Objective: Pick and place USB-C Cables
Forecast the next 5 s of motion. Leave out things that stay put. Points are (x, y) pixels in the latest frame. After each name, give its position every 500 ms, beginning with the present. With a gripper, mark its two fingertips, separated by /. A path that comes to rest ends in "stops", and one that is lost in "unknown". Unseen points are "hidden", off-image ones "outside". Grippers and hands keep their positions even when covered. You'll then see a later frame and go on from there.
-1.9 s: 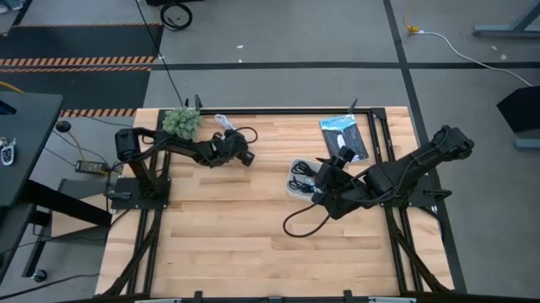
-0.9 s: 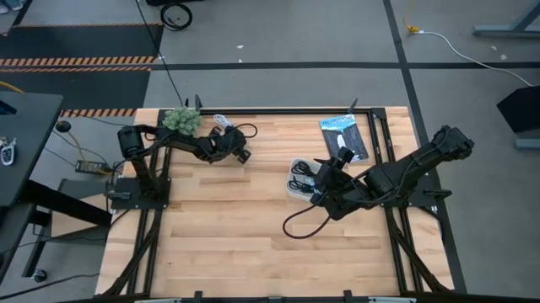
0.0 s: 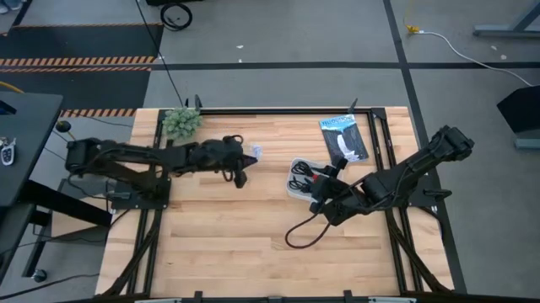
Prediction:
coiled white USB-C cable: (255, 154) (271, 167) (280, 177) (284, 180) (284, 181) (288, 182) (297, 180) (306, 178) stops
robot's left gripper: (255, 160)/(255, 160) (266, 176)/(266, 176) (272, 187)/(272, 187) (276, 192)/(275, 192) (276, 193)/(276, 193) (275, 188)/(274, 196) (262, 171)/(264, 180) (256, 171)/(258, 180) (245, 175)/(246, 184) (236, 175)/(237, 185) (235, 180)/(235, 188)
robot's right gripper: (306, 178)/(310, 168) (293, 184)/(298, 171) (288, 184)/(293, 168) (286, 181)/(291, 165) (284, 181)/(286, 173) (289, 182)/(290, 178) (308, 176)/(309, 174) (313, 175)/(314, 173) (311, 175)/(314, 173) (309, 177)/(314, 170) (305, 182)/(308, 174)

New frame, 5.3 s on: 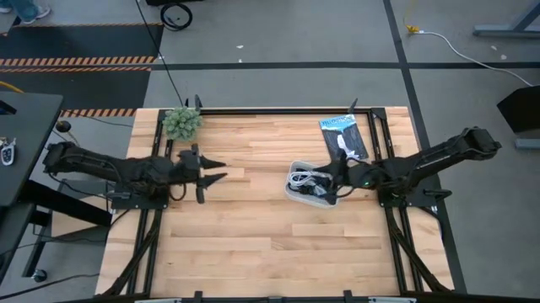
robot's left gripper: (225, 165)/(227, 174) (212, 159)/(213, 167) (204, 159)/(205, 167) (206, 178)/(204, 187) (213, 182)/(212, 190) (212, 193)/(209, 201) (214, 174)/(214, 180) stops
robot's right gripper: (310, 177)/(312, 171) (322, 173)/(323, 168) (330, 175)/(330, 170) (333, 182)/(333, 176) (333, 184)/(333, 178) (334, 187)/(333, 181) (332, 178)/(332, 173) stops

